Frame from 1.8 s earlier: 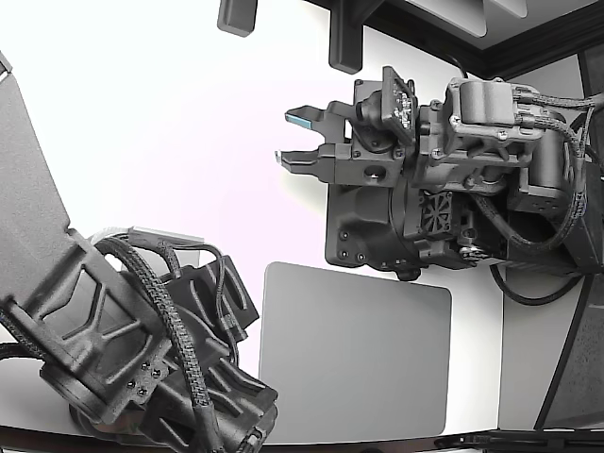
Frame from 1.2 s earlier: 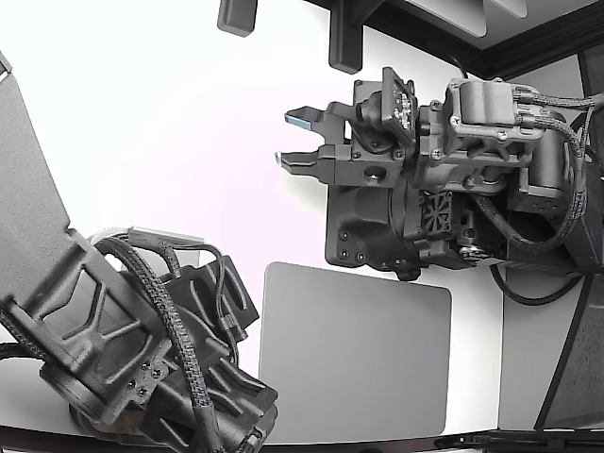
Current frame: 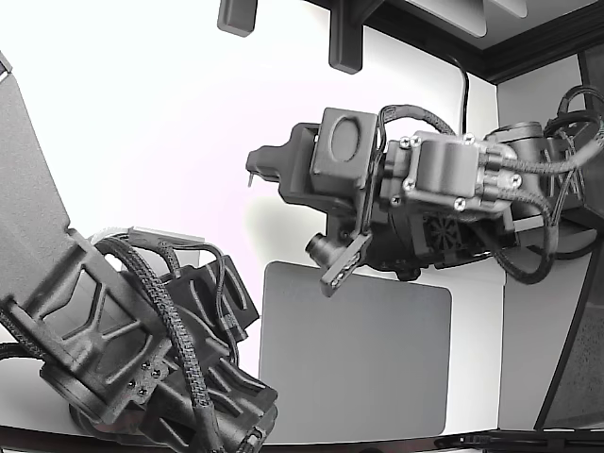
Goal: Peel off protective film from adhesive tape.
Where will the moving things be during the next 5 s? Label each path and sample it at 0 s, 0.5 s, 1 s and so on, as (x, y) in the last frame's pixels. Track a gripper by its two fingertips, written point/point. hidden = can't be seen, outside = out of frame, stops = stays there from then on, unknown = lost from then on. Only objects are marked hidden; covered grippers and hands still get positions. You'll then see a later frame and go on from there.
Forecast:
right gripper: (247, 162)/(250, 170) (240, 183)/(243, 189) (232, 196)/(236, 203) (226, 205)/(230, 212) (219, 217)/(223, 224) (214, 224)/(219, 230) (212, 227)/(217, 233) stops

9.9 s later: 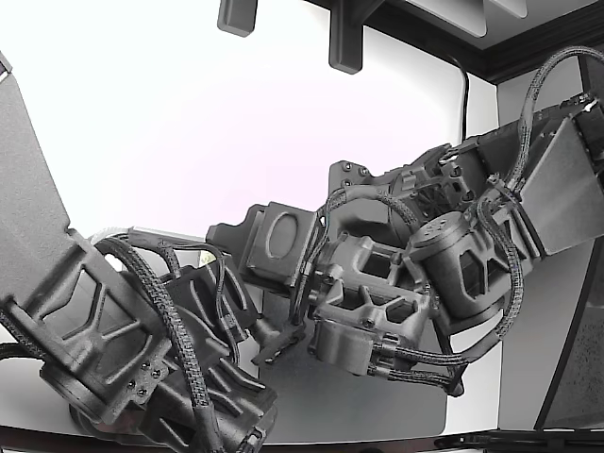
right gripper: (206, 235)/(210, 241) (206, 235)/(210, 241) (210, 236)/(214, 241) (215, 237)/(219, 243) (214, 240)/(218, 246) (213, 243)/(217, 249) (211, 246)/(215, 252) (212, 248)/(216, 254) (216, 247)/(220, 252) (219, 245)/(223, 252) (221, 244)/(226, 252)

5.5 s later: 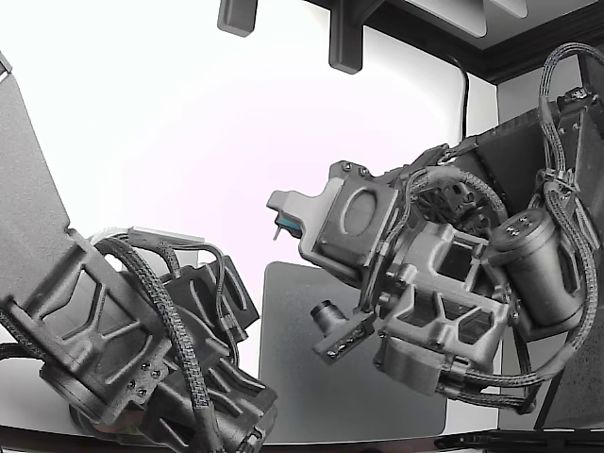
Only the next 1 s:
right gripper: (268, 200)/(277, 222) (327, 134)/(319, 185) (309, 109)/(302, 154)

